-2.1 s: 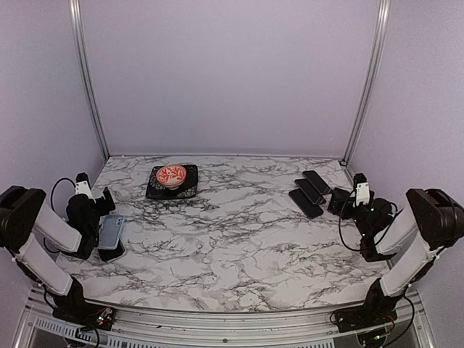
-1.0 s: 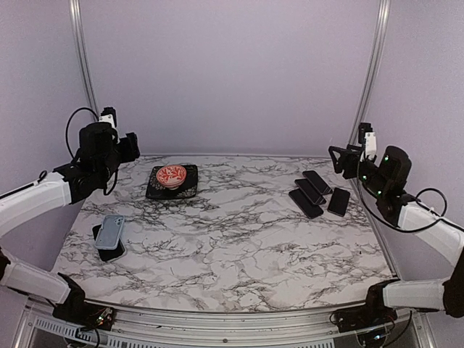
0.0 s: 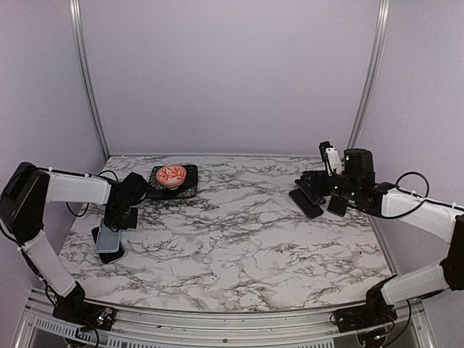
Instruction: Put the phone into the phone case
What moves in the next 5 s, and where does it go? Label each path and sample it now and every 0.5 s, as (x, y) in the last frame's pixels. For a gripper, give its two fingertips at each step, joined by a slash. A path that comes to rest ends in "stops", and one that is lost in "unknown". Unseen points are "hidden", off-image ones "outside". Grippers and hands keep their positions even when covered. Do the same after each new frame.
light blue phone case: (108, 236) (137, 227) (201, 240) (220, 247) (221, 246) (225, 246) (229, 247) stops
black smartphone: (339, 202) (339, 202) (339, 202) (339, 202) (339, 202) (339, 202) (339, 202) (339, 202) (339, 202) (341, 209) (344, 223)
robot's left gripper: (120, 224)/(121, 224) (142, 190)/(143, 190) (234, 231)/(234, 231) (225, 225)/(236, 229) (192, 241)/(195, 242) (215, 253)/(216, 254) (202, 230)/(214, 236) (183, 213)/(210, 220) (179, 213)/(205, 222) stops
robot's right gripper: (301, 178)/(316, 177) (293, 169)/(308, 167) (281, 180)/(297, 177) (268, 209)/(281, 205) (247, 244)/(251, 242) (240, 236)/(244, 235) (278, 192)/(299, 190) (332, 197)/(355, 202) (330, 199)/(350, 205) (333, 209)/(350, 212) (333, 226)/(354, 228)

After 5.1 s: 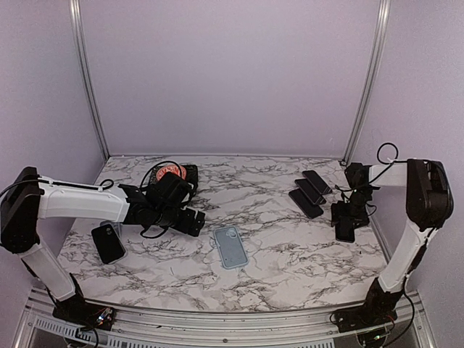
light blue phone case: (231, 247) (231, 247) (231, 247) (231, 247) (231, 247) (231, 247) (231, 247) (232, 248) (236, 250) (239, 251) (241, 252)
black smartphone: (345, 226) (343, 225) (334, 205) (273, 206) (231, 237) (230, 245) (231, 245) (233, 247) (236, 249) (239, 250) (241, 250)
robot's left gripper: (177, 214)/(203, 224) (176, 213)/(202, 224) (176, 213)/(202, 224) (166, 214)/(194, 222) (156, 218)/(184, 226) stops
robot's right gripper: (332, 225)/(354, 227) (334, 224)/(351, 226) (334, 202)/(353, 202) (244, 207)/(267, 204) (215, 239)/(237, 234) (217, 242)/(239, 236) (218, 242)/(240, 236) (220, 244)/(242, 238) (223, 249)/(245, 244) (225, 249)/(248, 245) (228, 254)/(258, 248)

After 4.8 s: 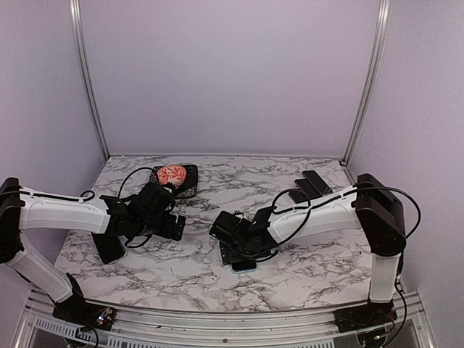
light blue phone case: (241, 252) (241, 252) (241, 252) (241, 252) (241, 252) (241, 252) (241, 251) (241, 251) (223, 218) (209, 191) (207, 200)
black smartphone: (241, 250) (241, 250) (241, 250) (241, 250) (241, 250) (241, 250) (241, 250) (241, 250) (223, 217) (209, 190) (207, 199)
robot's left gripper: (156, 217)/(183, 225) (174, 220)/(199, 233) (194, 234)/(213, 246) (195, 238)/(213, 250) (194, 234)/(212, 247) (191, 228)/(211, 241) (189, 226)/(211, 240) (188, 226)/(210, 239) (181, 204)/(204, 206) (194, 188)/(206, 186) (205, 187)/(208, 187)
robot's right gripper: (228, 253)/(256, 248) (228, 248)/(256, 240) (232, 261)/(259, 253) (233, 260)/(254, 254) (236, 257)/(258, 251) (233, 255)/(262, 247) (230, 265)/(255, 256) (231, 264)/(253, 256) (217, 234)/(240, 227) (201, 214)/(225, 204) (201, 214)/(225, 202)

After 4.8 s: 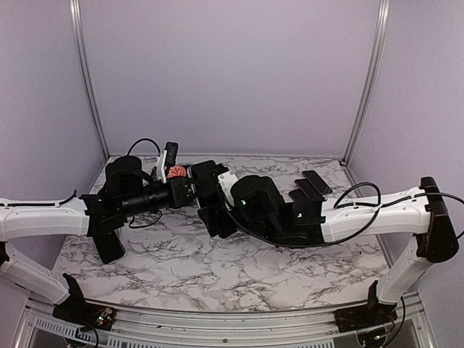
light blue phone case: (206, 186) (208, 225) (207, 255) (207, 257) (209, 257) (212, 254) (216, 254) (217, 256) (215, 257) stops
black smartphone: (207, 186) (208, 225) (207, 255) (207, 257) (208, 259) (211, 255) (215, 256) (217, 257) (215, 258) stops
robot's left gripper: (203, 185)/(206, 185) (206, 217)/(209, 219) (207, 249)/(208, 253) (208, 252)/(209, 256) (208, 247)/(210, 260) (206, 241)/(209, 256) (208, 249)/(209, 252) (210, 250)/(211, 254) (208, 251)/(208, 255) (206, 245)/(208, 254) (209, 247)/(210, 249)
robot's right gripper: (200, 212)/(224, 201) (212, 223)/(237, 202) (214, 236)/(219, 212) (207, 251)/(207, 236) (205, 249)/(205, 244) (207, 247)/(207, 242) (210, 248)/(210, 243) (225, 256)/(226, 233) (223, 251)/(223, 247) (219, 253)/(220, 248) (220, 257)/(220, 245)

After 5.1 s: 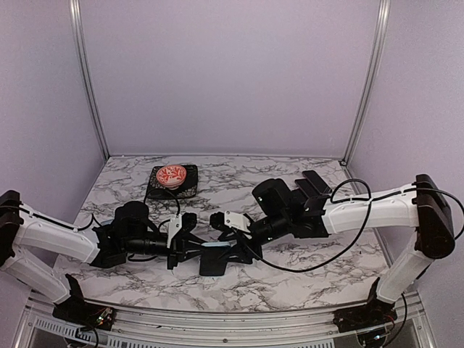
light blue phone case: (215, 259) (215, 259) (215, 250) (219, 238) (224, 223) (232, 220) (240, 217) (247, 216) stops
black smartphone: (215, 260) (215, 260) (215, 252) (219, 239) (224, 224) (232, 220) (240, 216) (247, 216) stops
robot's left gripper: (209, 246)/(209, 249) (209, 246)/(209, 249) (207, 240)/(209, 254) (210, 244)/(211, 246) (218, 226)/(218, 228) (183, 193)/(206, 201) (166, 198)/(192, 201) (152, 203)/(180, 203) (131, 215)/(160, 213) (84, 214)/(107, 199) (83, 233)/(96, 222)
robot's right gripper: (220, 260)/(220, 241) (222, 253)/(222, 247) (224, 249)/(224, 247) (224, 244)/(226, 222) (230, 226)/(230, 225) (243, 205)/(244, 205) (247, 214)/(248, 215) (252, 214)/(256, 217) (263, 204)/(273, 204) (267, 207)/(275, 206) (266, 209)/(273, 208)

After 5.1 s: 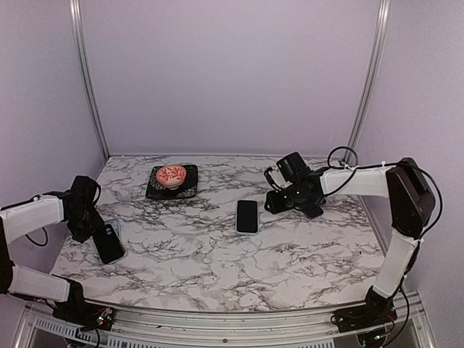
black phone case: (108, 244) (108, 244) (110, 236) (118, 211) (160, 189) (187, 188) (201, 203) (242, 247) (251, 273) stops
robot's left gripper: (86, 235)/(97, 226) (89, 243)/(95, 239) (95, 242)/(95, 242) (98, 219)/(98, 219) (155, 181)/(155, 181) (174, 179)/(175, 179) (165, 184)/(179, 184) (151, 190)/(170, 189) (150, 196)/(169, 195) (148, 195)/(167, 194) (144, 193)/(175, 195)
robot's right gripper: (266, 208)/(273, 206) (267, 207)/(274, 205) (268, 208)/(276, 205) (268, 201)/(277, 198) (216, 177)/(228, 167) (195, 198)/(203, 191) (198, 189)/(199, 188) (252, 250)/(253, 250) (258, 270)/(259, 270) (259, 263)/(268, 267) (283, 172)/(303, 176)

